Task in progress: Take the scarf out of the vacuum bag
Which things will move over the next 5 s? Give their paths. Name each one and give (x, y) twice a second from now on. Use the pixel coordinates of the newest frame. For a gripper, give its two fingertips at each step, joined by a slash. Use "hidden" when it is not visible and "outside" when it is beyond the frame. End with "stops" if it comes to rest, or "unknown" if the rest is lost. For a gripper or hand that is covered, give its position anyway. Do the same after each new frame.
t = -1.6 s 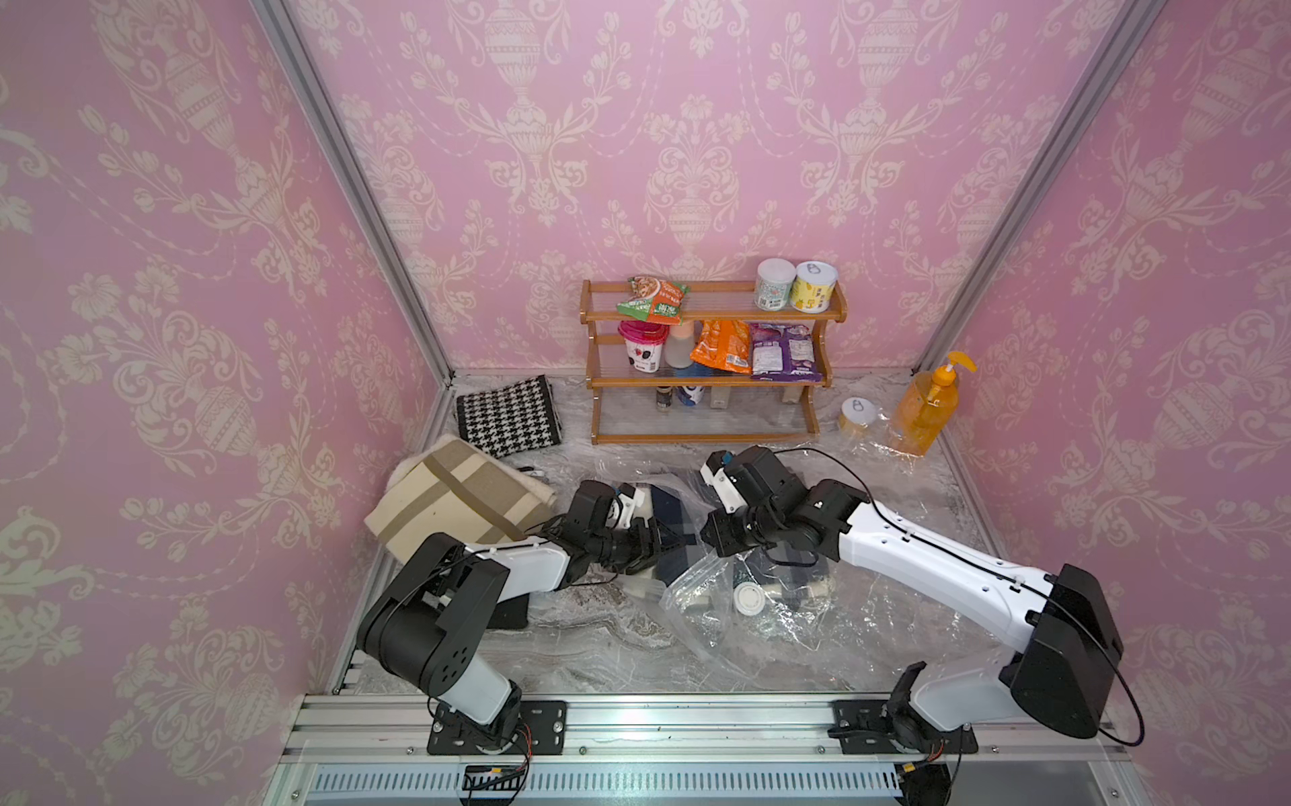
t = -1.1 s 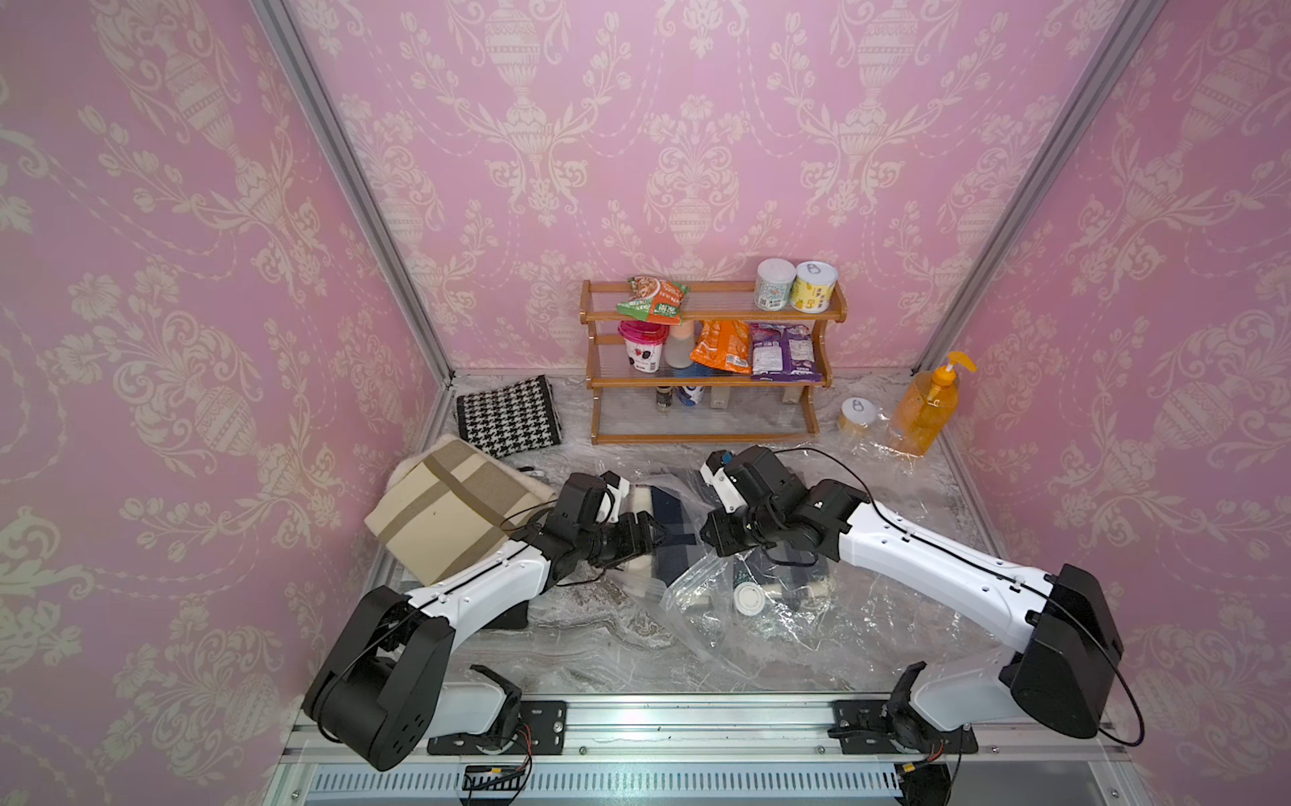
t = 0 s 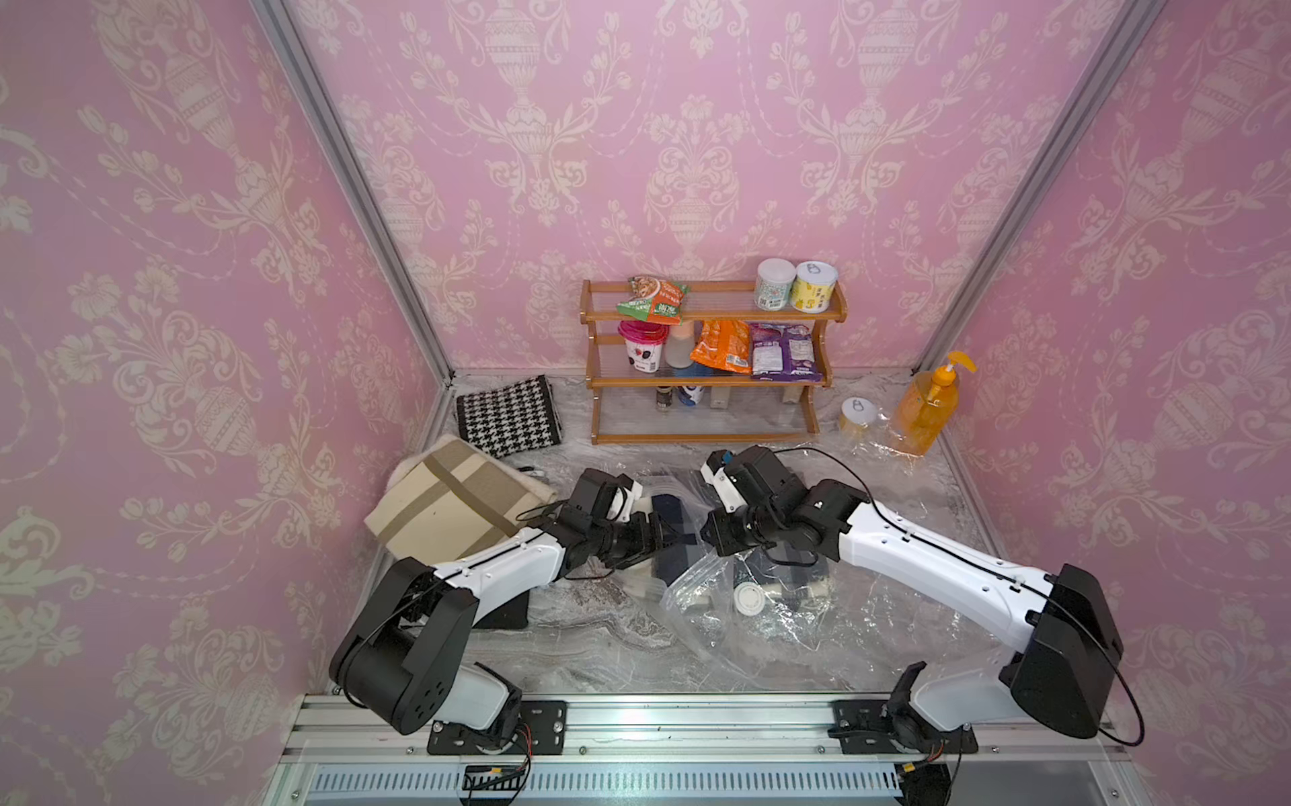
navy plaid scarf: (730, 538) (730, 538) (730, 538) (729, 536) (728, 534) (728, 534) (728, 534) (726, 533) (722, 532) (702, 532) (669, 535)
robot's left gripper: (655, 553)/(681, 540) (662, 570)/(689, 559) (675, 551)/(698, 542) (674, 556)/(696, 547) (651, 560)/(686, 548) (662, 559)/(689, 549) (677, 561)/(684, 558) (683, 540)/(684, 539) (675, 542)/(676, 541) (652, 543)/(654, 543) (607, 535)/(609, 535)

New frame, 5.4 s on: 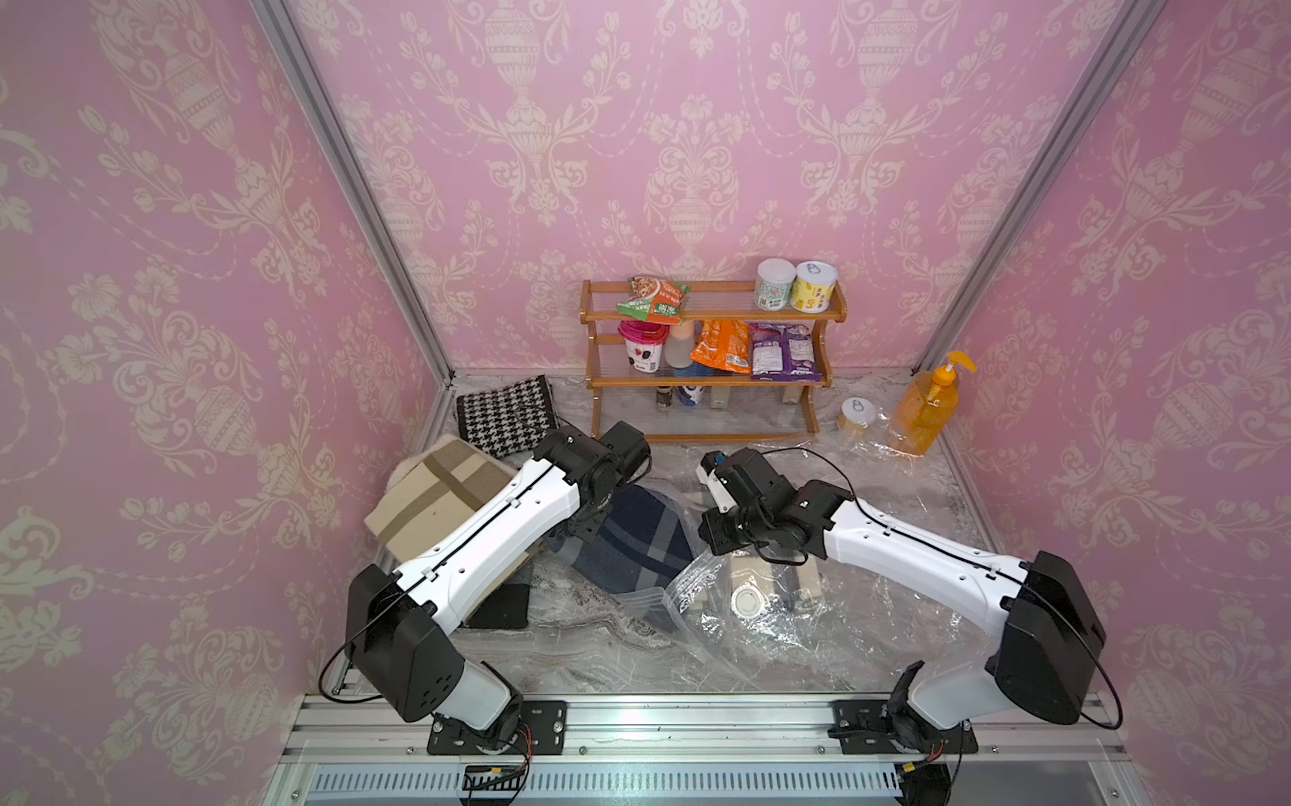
navy plaid scarf: (631, 538) (583, 528) (524, 516) (502, 516) (495, 519) (492, 514) (485, 514) stops
robot's left gripper: (558, 519)/(560, 520) (510, 471)/(512, 472) (473, 444)/(476, 445) (430, 449)/(433, 450) (410, 470)/(413, 470) (402, 488)/(405, 488) (378, 492)/(437, 478) (469, 477)/(517, 452) (574, 505)/(609, 483) (607, 526)/(642, 511) (614, 538)/(647, 525)

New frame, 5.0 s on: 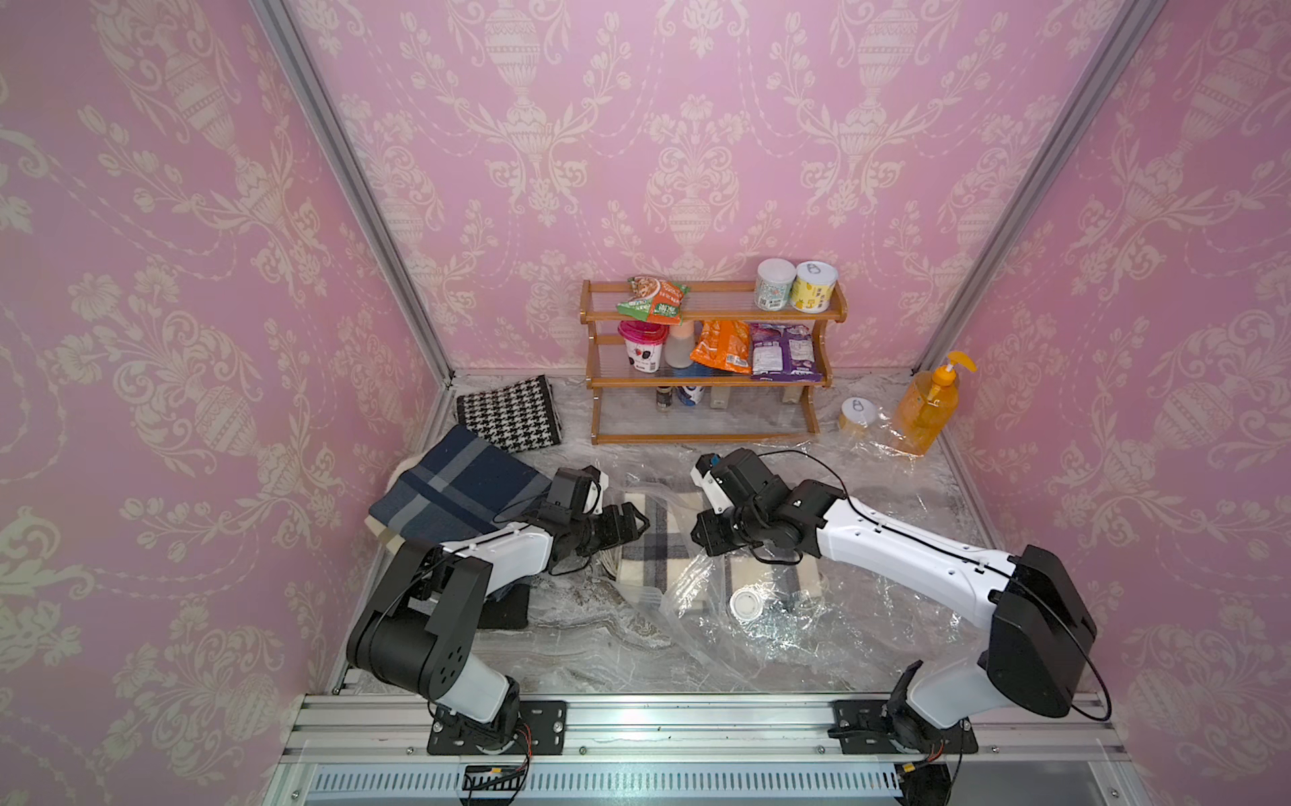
cream and grey plaid scarf: (716, 546) (723, 549) (744, 553) (776, 558) (782, 557) (759, 550) (722, 538) (674, 528) (618, 518) (583, 509) (556, 497)
clear plastic vacuum bag: (787, 560) (789, 560) (796, 561) (812, 562) (821, 562) (818, 562) (812, 563) (802, 564) (787, 562) (777, 562) (769, 562)
robot's left gripper: (615, 536)/(648, 524) (639, 534)/(667, 526) (670, 541)/(688, 536) (705, 544)/(717, 542) (713, 533)/(717, 532) (689, 529)/(692, 528) (657, 509)/(660, 509) (618, 499)/(623, 500) (573, 485)/(577, 486) (533, 456)/(538, 457) (504, 443)/(509, 444)
robot's right gripper: (692, 536)/(699, 534) (692, 536)/(699, 534) (699, 531)/(706, 529) (730, 533)/(738, 532) (748, 527)/(755, 527) (752, 526)/(759, 526) (751, 529)/(758, 529) (749, 530)/(756, 530) (742, 533)/(749, 533) (736, 530)/(743, 530) (732, 530)/(738, 530)

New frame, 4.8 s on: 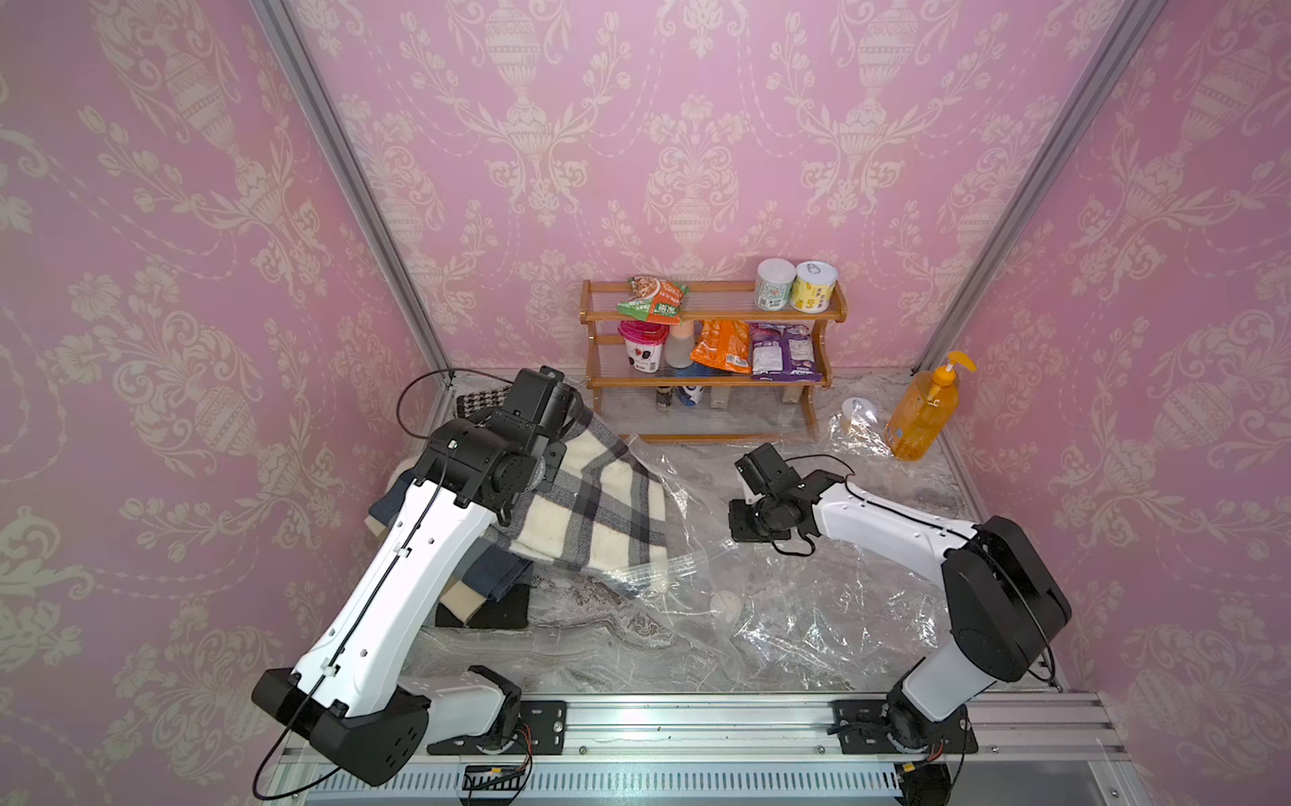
cream and grey plaid scarf: (569, 504) (541, 490) (526, 490) (526, 498) (531, 500) (530, 496) (527, 494) (519, 489) (508, 480) (496, 474) (482, 471)
robot's left gripper: (518, 448)/(523, 449) (501, 439)/(506, 440) (514, 450)/(519, 451) (522, 453)/(527, 455) (536, 453)/(540, 455) (536, 456)/(541, 457) (539, 458)/(544, 459) (526, 449)/(531, 451) (487, 420)/(492, 421) (442, 402)/(447, 403) (419, 401)/(425, 401)
robot's right gripper: (733, 530)/(740, 530) (716, 533)/(722, 533) (657, 523)/(664, 521) (675, 517)/(721, 505) (757, 528)/(809, 547) (765, 548)/(815, 568) (799, 557)/(847, 583) (823, 549)/(869, 580) stops

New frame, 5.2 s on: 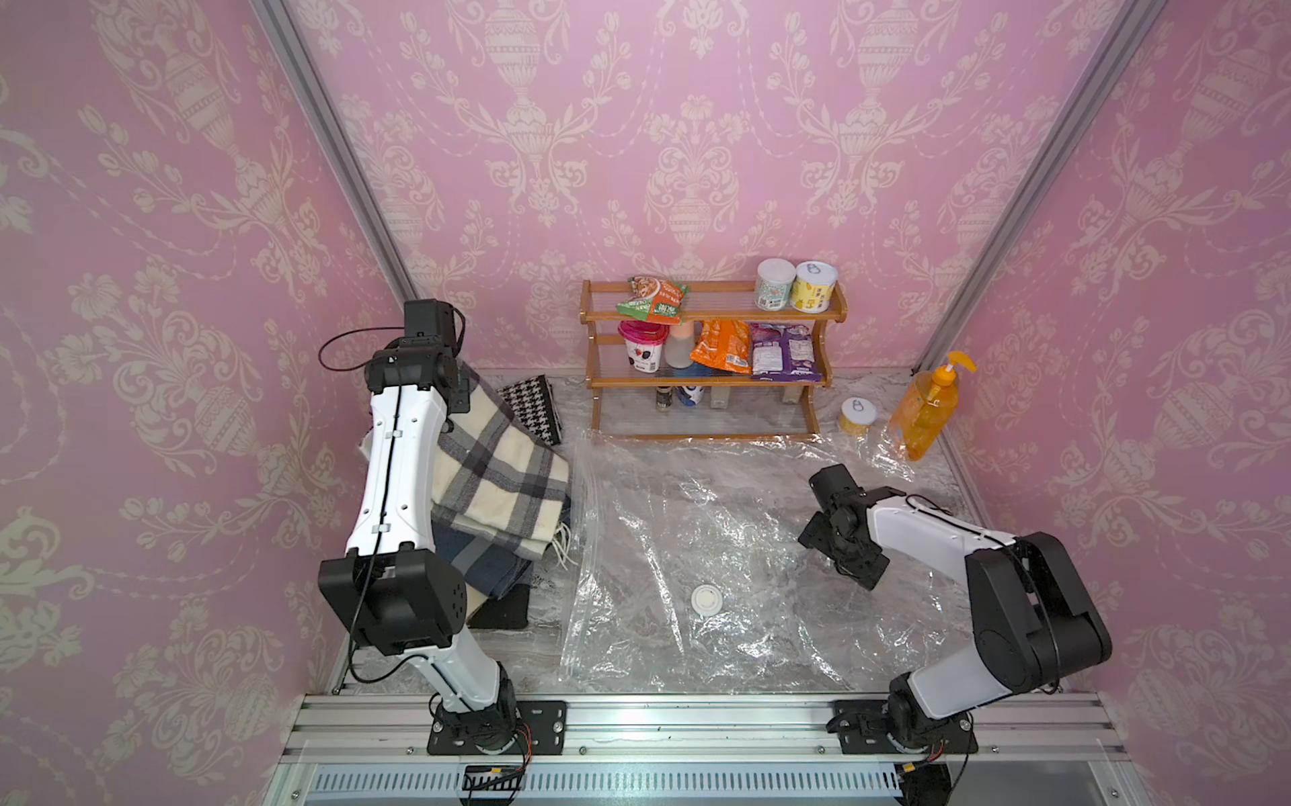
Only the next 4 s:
robot's left gripper: (424, 400)/(429, 400) (419, 393)/(428, 393) (391, 380)/(450, 379) (461, 399)/(510, 378) (504, 461)/(546, 438) (473, 488)/(525, 474) (484, 481)/(534, 473) stops
robot's right gripper: (813, 546)/(859, 577) (810, 546)/(856, 576) (810, 546)/(855, 575) (801, 540)/(849, 565) (747, 500)/(796, 496) (808, 486)/(867, 474) (837, 506)/(892, 505) (819, 475)/(869, 475) (829, 475)/(879, 479)

